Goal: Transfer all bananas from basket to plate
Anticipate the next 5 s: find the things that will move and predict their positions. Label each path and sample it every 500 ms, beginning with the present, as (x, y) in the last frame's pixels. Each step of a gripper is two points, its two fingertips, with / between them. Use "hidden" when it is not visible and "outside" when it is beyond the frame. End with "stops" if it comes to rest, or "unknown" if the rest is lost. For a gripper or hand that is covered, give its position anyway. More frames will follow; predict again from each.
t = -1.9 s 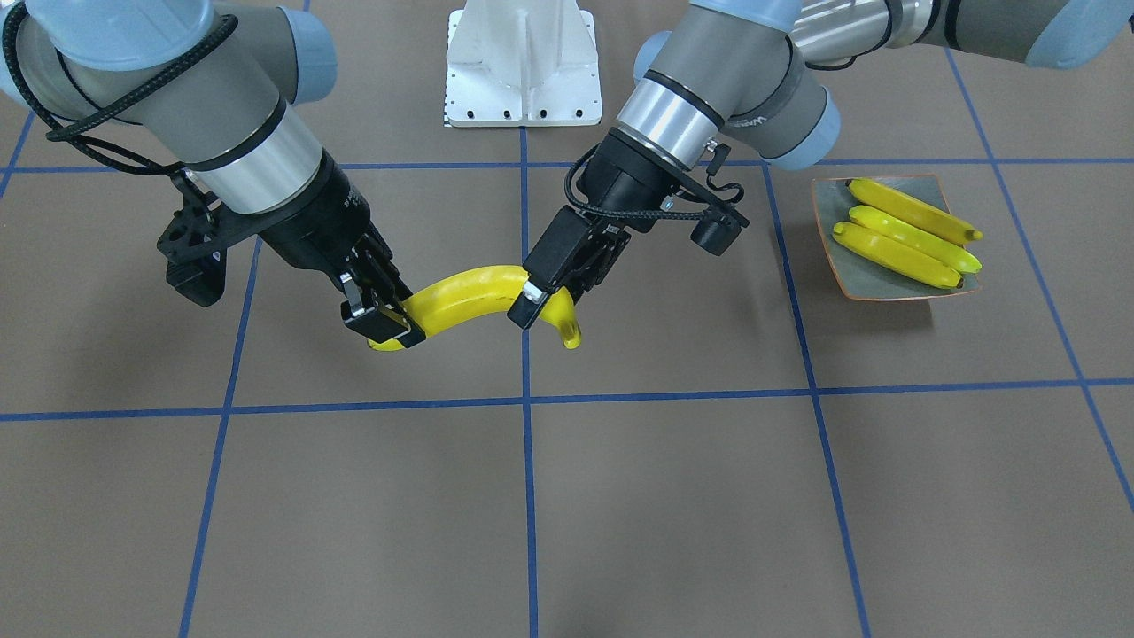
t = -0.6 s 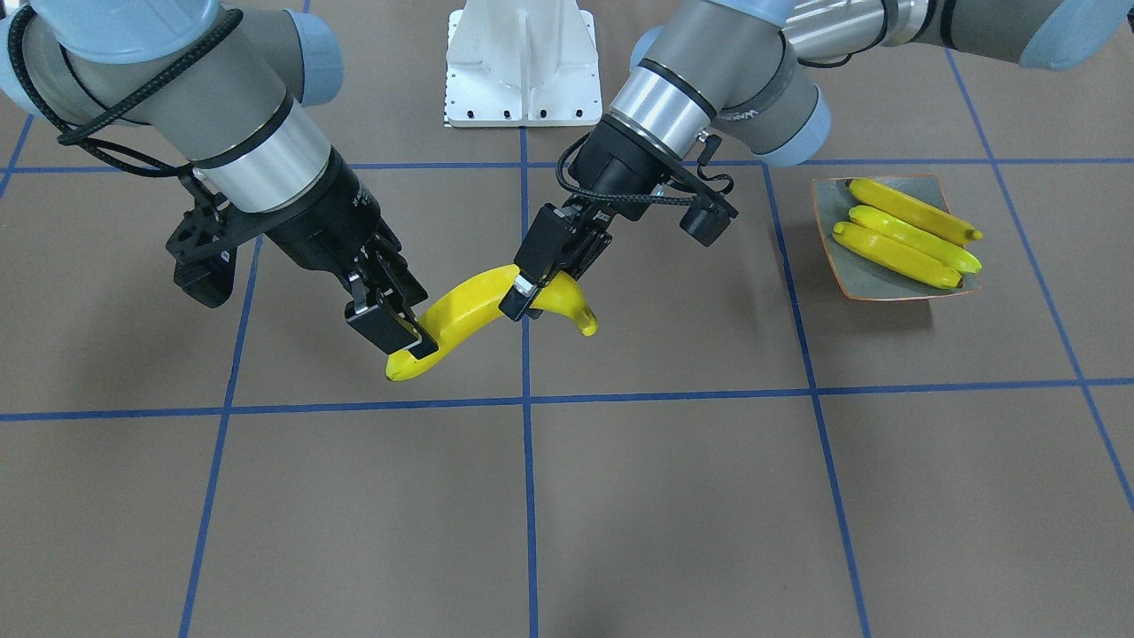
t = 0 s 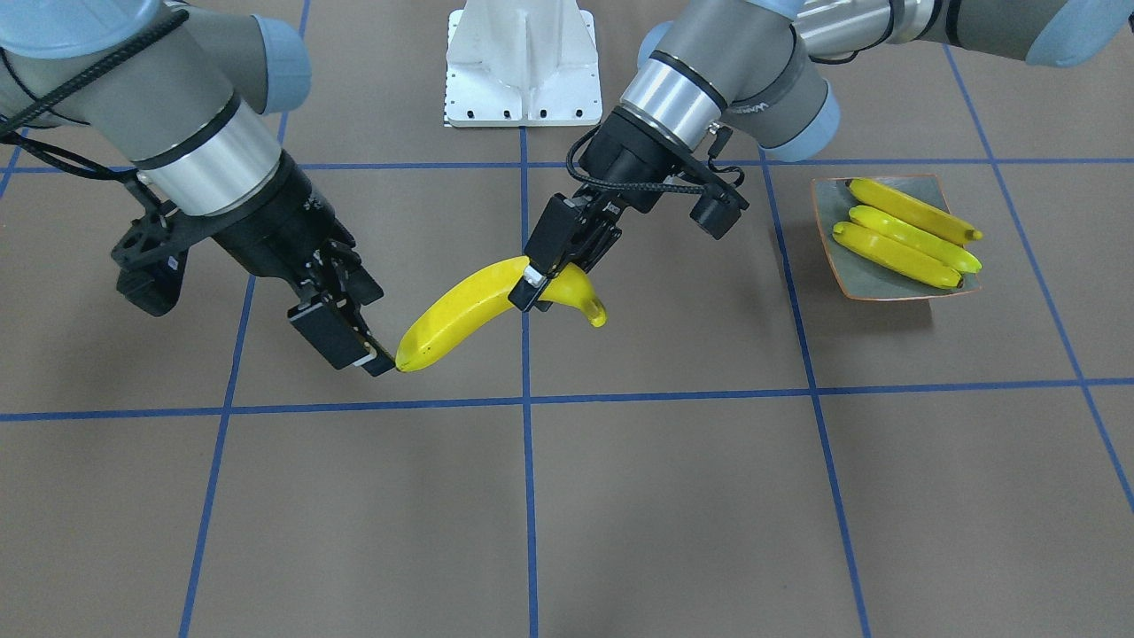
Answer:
large yellow banana: (493, 301) (629, 264) (765, 226) (889, 203) (976, 219) (969, 215) (949, 207) (931, 201) (923, 206) (916, 211) (908, 219)
robot's left gripper: (535, 305)/(518, 304) (647, 247)/(633, 241) (791, 209)/(781, 202) (931, 213)/(926, 208) (1006, 226)/(1004, 221) (993, 207)/(989, 202) (973, 202)/(968, 198) (957, 203)/(952, 200) (949, 211)/(944, 209) (939, 216)/(934, 216) (938, 206)/(929, 203)
robot's right gripper: (387, 366)/(376, 302) (300, 379)/(291, 319) (230, 402)/(210, 350) (161, 401)/(129, 358) (134, 407)/(104, 363) (134, 407)/(104, 363) (135, 406)/(104, 363) (137, 404)/(107, 361) (151, 402)/(121, 358) (159, 398)/(129, 356) (164, 392)/(133, 351)

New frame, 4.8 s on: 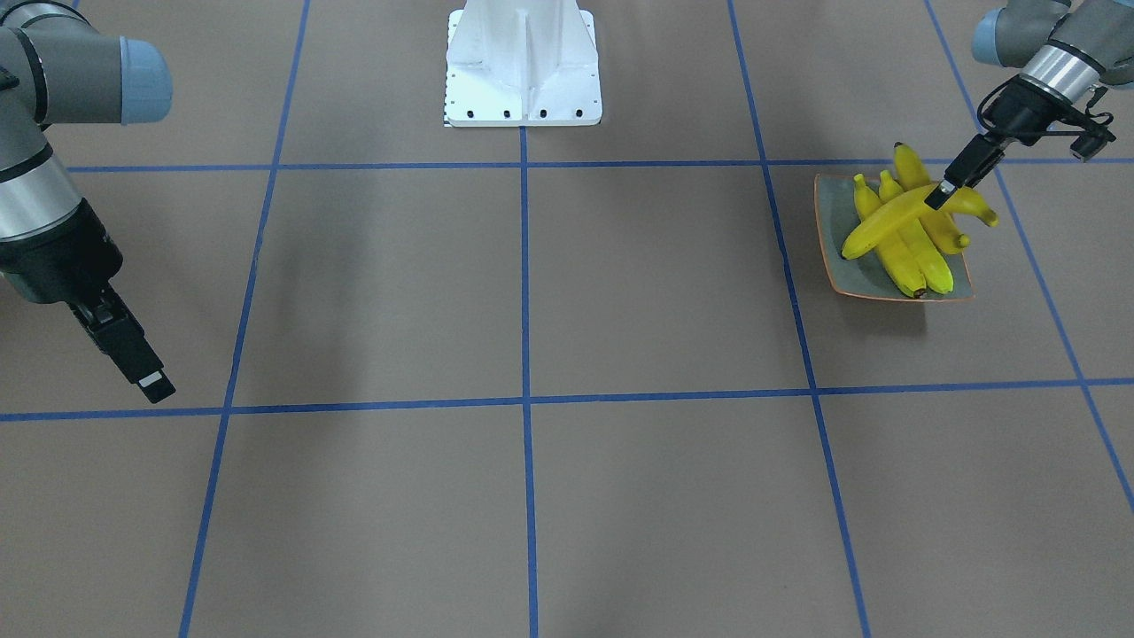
robot's left gripper: (934, 211)/(929, 210) (939, 197)/(929, 191) (980, 182)/(972, 170) (1055, 215)/(1028, 203) (1123, 282)/(1065, 274) outside/(1087, 294) outside/(1086, 275) outside/(1078, 264) outside/(1078, 257) outside/(1078, 252) outside/(1122, 246)
robot's right gripper: (163, 394)/(132, 352) (167, 391)/(136, 350) (154, 378)/(122, 338) (67, 355)/(14, 328) outside outside outside outside outside stops

